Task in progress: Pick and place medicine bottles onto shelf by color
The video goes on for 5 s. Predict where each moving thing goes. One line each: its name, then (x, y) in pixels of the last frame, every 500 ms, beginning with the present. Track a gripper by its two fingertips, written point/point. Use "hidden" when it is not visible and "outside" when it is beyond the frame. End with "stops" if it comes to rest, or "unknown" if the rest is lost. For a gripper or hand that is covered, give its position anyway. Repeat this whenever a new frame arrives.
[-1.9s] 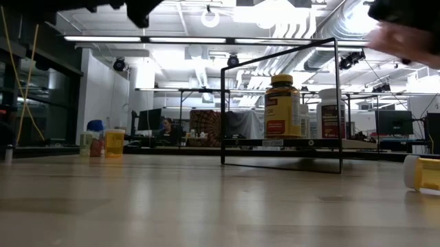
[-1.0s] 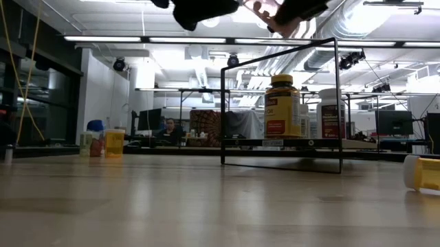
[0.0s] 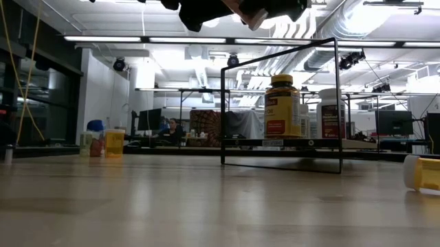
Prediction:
pink translucent pill bottle: (244, 7) (244, 6) (244, 6) (244, 6) (244, 6) (231, 20) hidden hidden hidden hidden hidden
robot's left gripper: (249, 11)/outside (248, 10)/(248, 0) (248, 9)/(248, 2) (248, 8)/(248, 2) (248, 8)/(248, 2) (234, 22)/(235, 18) outside outside outside outside outside
robot's right gripper: (242, 11)/(243, 20) (242, 11)/(243, 20) (242, 11)/(243, 20) (242, 11)/(243, 20) (241, 11)/(242, 20) (252, 9)/(252, 22) (277, 22)/(276, 36) outside outside outside outside

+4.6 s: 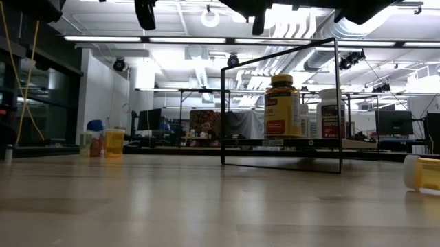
pink translucent pill bottle: hidden hidden hidden hidden (215, 160) (225, 160) stops
robot's left gripper: outside outside outside outside outside outside (197, 17)/(200, 3) (223, 79)/(219, 80) (242, 138)/(234, 155) (235, 150)/(225, 167) (234, 154)/(225, 168)

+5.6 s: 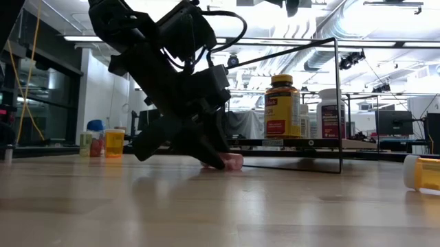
pink translucent pill bottle: (222, 161) (220, 159) (209, 129) (186, 56) (191, 17) hidden hidden hidden hidden hidden hidden
robot's left gripper: (229, 162)/(223, 170) (231, 160)/(225, 167) (225, 149)/(220, 155) (197, 62)/(193, 61) (208, 12)/(208, 7) outside outside outside outside outside outside

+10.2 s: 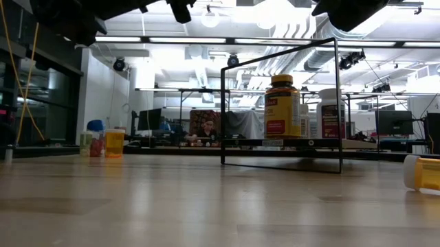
pink translucent pill bottle: hidden hidden hidden hidden (223, 10) (202, 7) (177, 29) (148, 68) (153, 63) (162, 31) (169, 21)
robot's left gripper: outside outside outside outside (226, 26)/(228, 20) (203, 31)/(200, 25) (178, 32)/(171, 26) (147, 81)/(138, 83) (158, 68)/(149, 74) (169, 37)/(160, 46) (180, 19)/(171, 30)
robot's right gripper: outside outside outside outside outside outside/(253, 8) (211, 2)/(214, 24) (202, 24)/(206, 44) (187, 28)/(192, 47) (179, 31)/(187, 49) (173, 16)/(180, 38)

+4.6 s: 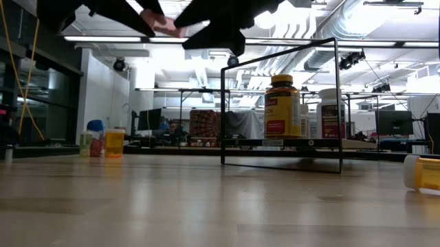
pink translucent pill bottle: (164, 24) (170, 20) (176, 16) (180, 13) (184, 12) (222, 14) (267, 30) (312, 48) (334, 67) (314, 34) hidden
robot's left gripper: (169, 30)/(161, 40) (183, 16)/(174, 27) (184, 15)/(176, 26) (184, 16)/(176, 27) (188, 13)/(178, 26) outside/(163, 10) outside outside outside outside outside
robot's right gripper: (177, 26)/(184, 46) (172, 14)/(179, 37) (174, 16)/(178, 31) (175, 18)/(177, 27) (179, 19)/(181, 27) (216, 22)/(216, 29) (281, 25)/(280, 30) (318, 35)/(319, 39) (330, 79)/(333, 82) (308, 45)/(310, 48) outside

